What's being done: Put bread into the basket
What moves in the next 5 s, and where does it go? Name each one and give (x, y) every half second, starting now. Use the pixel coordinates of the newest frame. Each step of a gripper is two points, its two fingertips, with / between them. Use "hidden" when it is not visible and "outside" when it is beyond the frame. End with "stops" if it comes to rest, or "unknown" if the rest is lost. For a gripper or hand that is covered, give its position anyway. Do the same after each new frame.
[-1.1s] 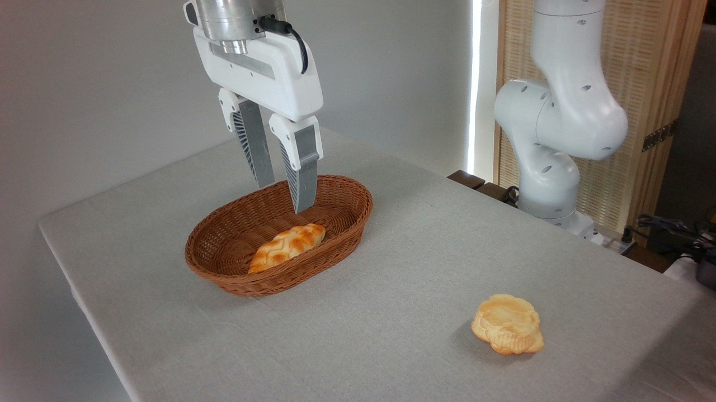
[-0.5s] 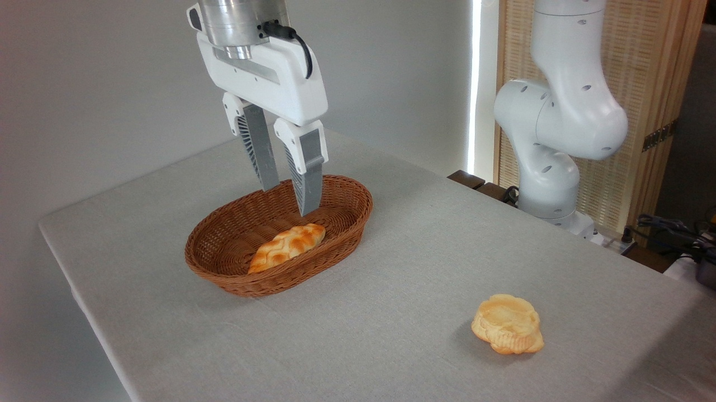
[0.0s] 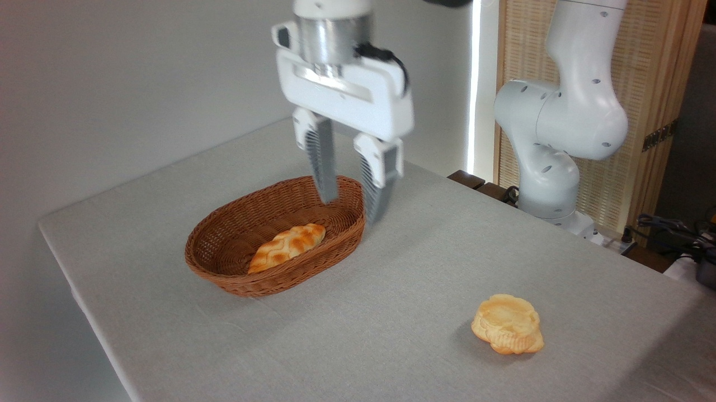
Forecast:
round golden bread pastry: (508, 325) (508, 325) (508, 325) (507, 324) (505, 322) (468, 280) (386, 194) (334, 181) (317, 185) (323, 200) (327, 210)
white robot gripper with gray fingers: (329, 201)/(374, 224) (428, 245)/(473, 269) (453, 283)/(502, 308) (471, 305)/(522, 334) (471, 317)/(514, 344) (441, 276)/(469, 295) (363, 188)/(384, 204) (315, 179)/(333, 191) (294, 178)/(317, 188) (292, 182)/(324, 193) (297, 180)/(337, 194)

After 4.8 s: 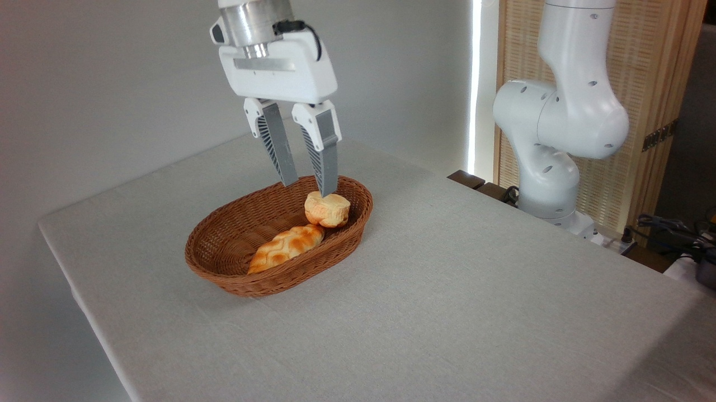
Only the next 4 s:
white robot gripper with gray fingers: (291, 184)/(329, 195) (307, 173)/(349, 191) (303, 173)/(347, 192) (298, 174)/(338, 192) (289, 178)/(330, 197) stops

